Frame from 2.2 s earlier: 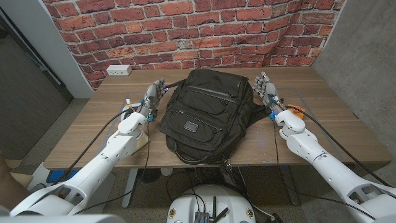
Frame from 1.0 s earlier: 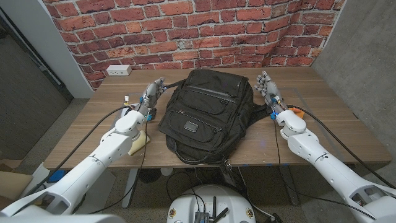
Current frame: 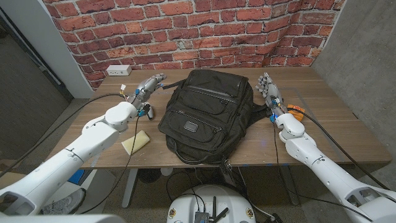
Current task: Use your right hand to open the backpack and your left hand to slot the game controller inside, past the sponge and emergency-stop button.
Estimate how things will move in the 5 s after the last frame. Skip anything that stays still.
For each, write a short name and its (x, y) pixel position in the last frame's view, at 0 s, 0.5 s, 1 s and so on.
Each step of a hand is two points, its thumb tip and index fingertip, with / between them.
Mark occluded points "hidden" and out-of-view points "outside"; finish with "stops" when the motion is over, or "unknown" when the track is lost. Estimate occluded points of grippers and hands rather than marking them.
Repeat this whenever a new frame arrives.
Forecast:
left robot hand: (161, 77)/(165, 74) (156, 79)/(160, 74) (153, 81)/(154, 74) (152, 84)/(152, 76) (150, 90)/(147, 78) (147, 94)/(144, 80) (143, 99)/(142, 84) (140, 104)/(141, 88) (138, 108)/(141, 92) (138, 111)/(142, 95) (138, 114)/(143, 98)

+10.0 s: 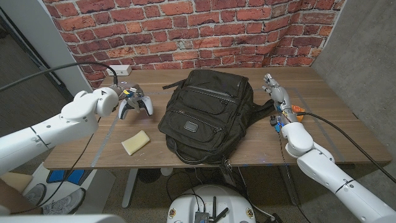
right robot hand: (265, 79)/(269, 74) (264, 81)/(266, 77) (262, 84)/(264, 81) (257, 89)/(261, 84) (251, 94)/(257, 85) (240, 101)/(249, 88) (232, 110)/(241, 94) (226, 119)/(235, 100) (222, 127)/(231, 106) (220, 134)/(227, 111) (219, 140)/(225, 116)

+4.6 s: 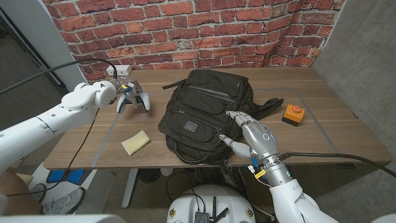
right robot hand: (220, 136)/(226, 112) (219, 141)/(225, 117) (219, 146)/(223, 122) (218, 148)/(221, 124) (217, 150)/(220, 126) (216, 152)/(218, 128) (216, 151)/(219, 126) (215, 151)/(220, 125) (214, 149)/(220, 123) (214, 147)/(220, 121) (214, 144)/(220, 119)

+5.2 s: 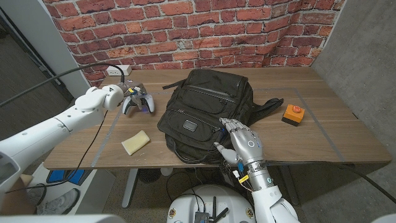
right robot hand: (214, 143)/(220, 119) (220, 139)/(224, 115) (225, 134)/(229, 110) (227, 132)/(231, 108) (223, 132)/(227, 109) (219, 133)/(224, 109) (215, 135)/(220, 112) (210, 139)/(216, 115) (207, 143)/(212, 119) (205, 148)/(210, 123) (204, 151)/(208, 125)

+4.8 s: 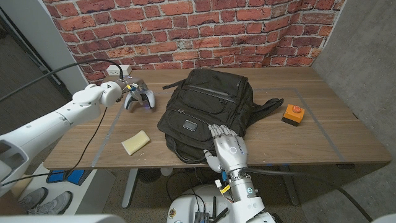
right robot hand: (204, 151)/(209, 125) (204, 151)/(207, 125) (204, 151)/(206, 125) (204, 150)/(206, 125) (204, 150)/(205, 125) (204, 149)/(205, 125) (204, 147)/(205, 125) (205, 144)/(204, 126) (205, 141)/(204, 126) (207, 138)/(205, 126) (210, 135)/(207, 125)

